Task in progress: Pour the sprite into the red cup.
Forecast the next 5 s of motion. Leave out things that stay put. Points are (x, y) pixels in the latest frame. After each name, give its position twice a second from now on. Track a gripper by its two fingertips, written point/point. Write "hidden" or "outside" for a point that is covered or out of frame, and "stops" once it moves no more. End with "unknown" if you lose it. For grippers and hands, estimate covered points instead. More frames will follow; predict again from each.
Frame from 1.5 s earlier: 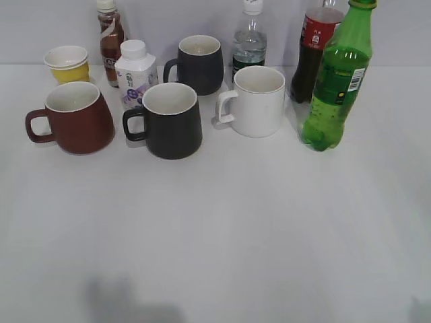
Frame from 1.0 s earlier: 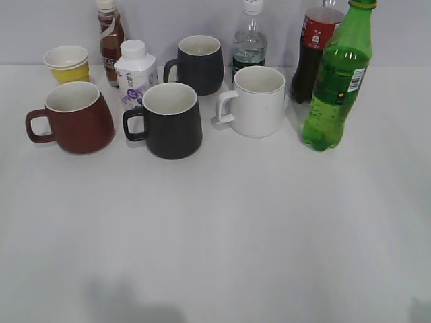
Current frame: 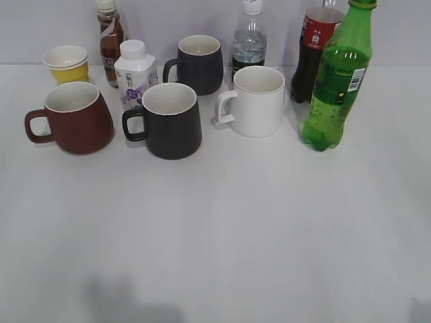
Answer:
red mug: (75, 118) (75, 118) (75, 118) (75, 118) (75, 118) (75, 118) (75, 118) (78, 116) (82, 112) (56, 103) (47, 98)
robot's left gripper: outside outside outside outside (9, 136)/(33, 137) (18, 127)/(41, 128) (22, 124)/(43, 125) (48, 108)/(64, 110) (53, 108)/(57, 108) (22, 93)/(27, 94) (14, 80)/(19, 82)
robot's right gripper: outside outside outside outside (418, 102)/outside (407, 113)/outside (405, 113)/outside (403, 112)/outside (380, 104)/(418, 95) (338, 104)/(381, 92) (311, 105)/(349, 96)

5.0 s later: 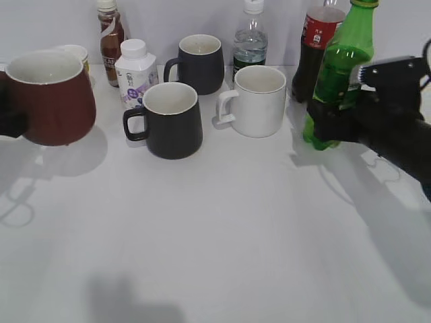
red mug: (47, 98) (94, 124) (141, 151) (174, 152) (198, 137) (210, 133) (215, 149) (218, 159) (220, 170) (223, 172) (223, 174)
green Sprite bottle: (339, 76) (344, 64) (348, 52) (340, 35) (324, 15) (303, 20) (290, 46) (292, 69) (294, 74) (296, 71) (298, 66)
robot's left gripper: (14, 80)/(19, 82) (52, 90)/(56, 93) (121, 115)/(126, 118) (165, 114)/(169, 118) (191, 94)/(195, 97) (190, 102)/(193, 105) (198, 112)/(202, 115) (205, 118)/(208, 122) (209, 127)/(212, 131) (215, 127)/(217, 132) (215, 129)/(218, 133)
robot's right gripper: (311, 105)/(349, 96) (319, 92)/(343, 88) (322, 90)/(347, 81) (312, 53)/(337, 31) (297, 25)/outside (284, 51)/(297, 17) (281, 68)/(286, 33) (289, 72)/(289, 39) (291, 72)/(288, 39) (295, 64)/(291, 32) (296, 59)/(293, 27)

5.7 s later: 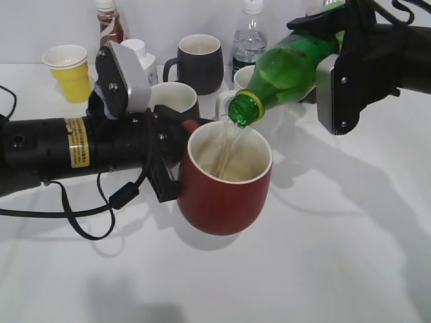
red mug: (223, 176) (222, 177) (222, 177) (222, 178) (222, 167) (191, 124) (104, 61) (43, 53) (54, 87) (67, 113) (70, 116)
green Sprite bottle: (298, 65) (298, 65) (298, 65) (297, 63) (296, 40) (306, 12) (328, 0) (345, 14) (356, 41) (350, 48) (347, 59)
robot's left gripper: (215, 130)/(218, 134) (215, 130)/(217, 135) (215, 130)/(217, 135) (215, 131)/(217, 135) (214, 126)/(217, 131) (184, 83)/(188, 86) (61, 24)/(66, 26) (1, 42)/(6, 42) (26, 83)/(31, 83) (40, 109)/(44, 110) (42, 107)/(55, 110)
robot's right gripper: (296, 56)/(293, 24) (296, 56)/(292, 24) (295, 55)/(292, 23) (295, 55)/(292, 23) (292, 56)/(295, 22) (277, 30)/(296, 3) outside (330, 10)/(356, 9) (325, 62)/(350, 58) (322, 63)/(347, 58) (319, 77)/(343, 73)

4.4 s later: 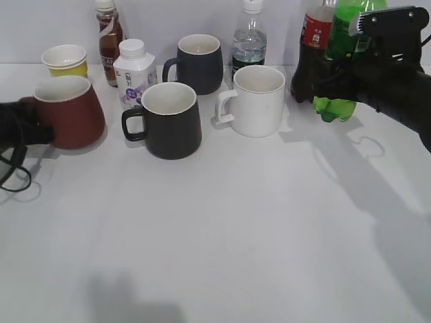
red mug: (67, 112) (69, 116) (72, 119) stops
green Sprite bottle: (351, 46) (347, 57) (344, 67) (345, 69) stops
robot's left gripper: (39, 106)/(43, 106) (42, 108)/(53, 110) (37, 114)/(52, 117) (26, 118)/(42, 121) (19, 138)/(35, 140) outside/(15, 151) outside outside stops
robot's right gripper: (321, 64)/(345, 59) (321, 70)/(346, 66) (315, 89)/(338, 84) (310, 93)/(348, 86) (325, 119)/(364, 112) (350, 163)/(386, 157) (412, 216)/outside outside outside stops

